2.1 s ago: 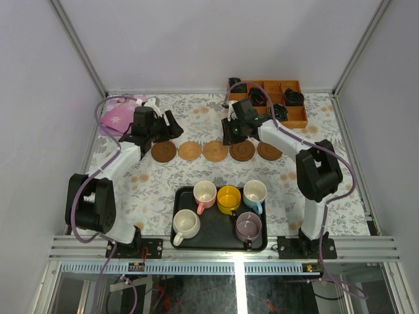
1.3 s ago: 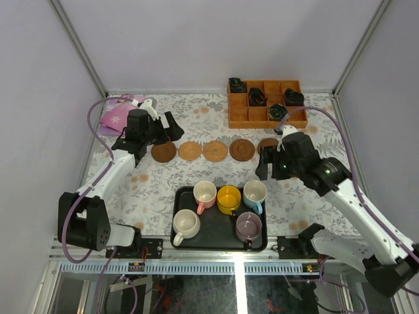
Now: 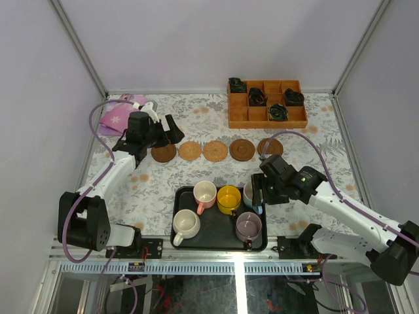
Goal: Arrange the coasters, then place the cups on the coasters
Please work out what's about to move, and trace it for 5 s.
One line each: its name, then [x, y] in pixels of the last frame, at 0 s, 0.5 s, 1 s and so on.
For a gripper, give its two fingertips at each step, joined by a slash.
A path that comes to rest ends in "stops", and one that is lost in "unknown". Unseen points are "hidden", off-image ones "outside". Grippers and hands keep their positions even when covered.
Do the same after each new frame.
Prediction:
light blue mug: [255, 196] [255, 196] [255, 194] [256, 188] [258, 176] [266, 150] [271, 141] stops
robot's right gripper: [253, 203]/[269, 201] [256, 207]/[267, 205] [255, 207]/[263, 206] [257, 207]/[259, 206] [260, 196]/[262, 195] [262, 166]/[265, 165] [275, 152]/[277, 152] stops

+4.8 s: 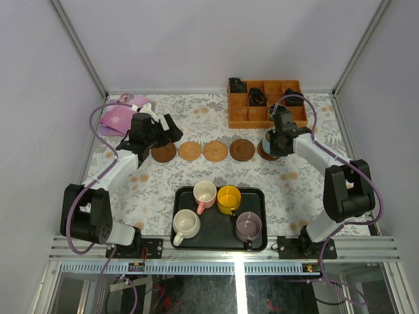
yellow mug: [229, 200] [229, 200] [229, 200] [229, 200] [229, 200] [229, 200] [229, 200] [229, 200] [230, 194] [235, 168] [240, 149]
robot's left gripper: [162, 138]/[181, 132] [163, 138]/[181, 132] [163, 138]/[181, 132] [163, 138]/[181, 132] [163, 136]/[182, 131] [163, 140]/[182, 135] [163, 145]/[182, 141] [162, 150]/[181, 146] [162, 151]/[181, 147] [163, 148]/[182, 144] [164, 149]/[183, 144]
robot's right gripper: [273, 155]/[275, 155] [273, 154]/[276, 154] [268, 153]/[280, 153] [267, 146]/[286, 148] [246, 173]/[265, 171] [233, 199]/[251, 193] [228, 209]/[244, 201] [231, 216]/[240, 211] [238, 214]/[240, 212] [235, 181]/[238, 181] [240, 158]/[242, 158]

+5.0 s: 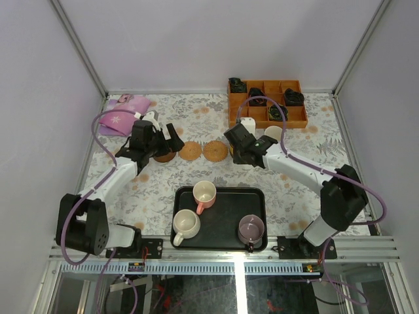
robot's right gripper: [239, 158]/[242, 158] [241, 157]/[244, 157] [243, 152]/[245, 152] [242, 154]/[244, 154] [242, 155]/[245, 155] [243, 156]/[245, 156] [242, 157]/[245, 157] [242, 155]/[244, 155] [242, 155]/[244, 155] [238, 155]/[250, 155] [238, 149]/[252, 149]

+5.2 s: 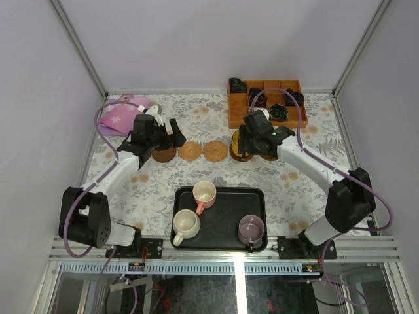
pink mug: [205, 196] [205, 196] [205, 196] [205, 196] [205, 196] [205, 196] [205, 196] [202, 193] [201, 171] [207, 148] [214, 139]
robot's left gripper: [166, 142]/[185, 138] [172, 152]/[192, 154] [180, 168]/[199, 174] [194, 190]/[211, 198] [199, 204]/[218, 211] [198, 205]/[212, 208] [196, 207]/[204, 208] [198, 206]/[199, 206] [201, 181]/[203, 182] [201, 158]/[202, 158] [211, 147]/[212, 147]
robot's right gripper: [241, 150]/[255, 150] [235, 172]/[252, 169] [235, 169]/[253, 167] [237, 163]/[256, 161] [242, 160]/[262, 158] [243, 163]/[263, 160] [242, 165]/[262, 162] [243, 166]/[262, 163] [244, 165]/[264, 161] [260, 146]/[279, 146] [262, 138]/[281, 139]

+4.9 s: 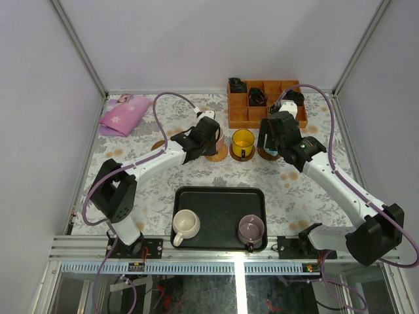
robot's left gripper: [210, 148]/[212, 148] [211, 148]/[212, 148] [210, 151]/[212, 151] [210, 152]/[212, 152] [210, 152]/[212, 152] [208, 151]/[217, 150] [210, 152]/[219, 152] [210, 153]/[222, 152] [198, 153]/[220, 152] [181, 181]/[205, 183] [185, 200]/[209, 208]
robot's right gripper: [262, 138]/[281, 139] [260, 140]/[278, 141] [258, 140]/[277, 141] [257, 141]/[275, 141] [256, 141]/[275, 142] [256, 141]/[274, 142] [256, 141]/[274, 142] [255, 143]/[273, 144] [255, 143]/[273, 144] [250, 141]/[268, 141] [264, 158]/[277, 157]

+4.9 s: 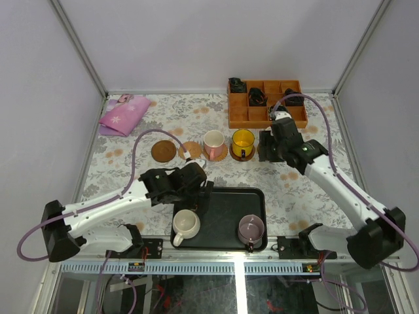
purple mug: [251, 230] [251, 230] [251, 230] [251, 230] [251, 228] [245, 217] [234, 205] [234, 198] stops
robot's left gripper: [184, 202]/[207, 209] [201, 182]/[224, 190] [195, 167]/[219, 168] [181, 168]/[205, 166] [178, 170]/[202, 168] [178, 170]/[201, 168] [183, 171]/[206, 172] [187, 172]/[209, 175] [205, 188]/[225, 198] [216, 203]/[234, 216] [218, 204]/[238, 216]
robot's right gripper: [260, 154]/[274, 154] [265, 187]/[278, 185] [255, 217]/[270, 212] [251, 218]/[264, 213] [251, 216]/[258, 213] [247, 206]/[253, 204] [235, 195]/[242, 192] [237, 185]/[244, 184] [241, 181]/[253, 179] [258, 189]/[266, 188] [262, 188]/[270, 187]

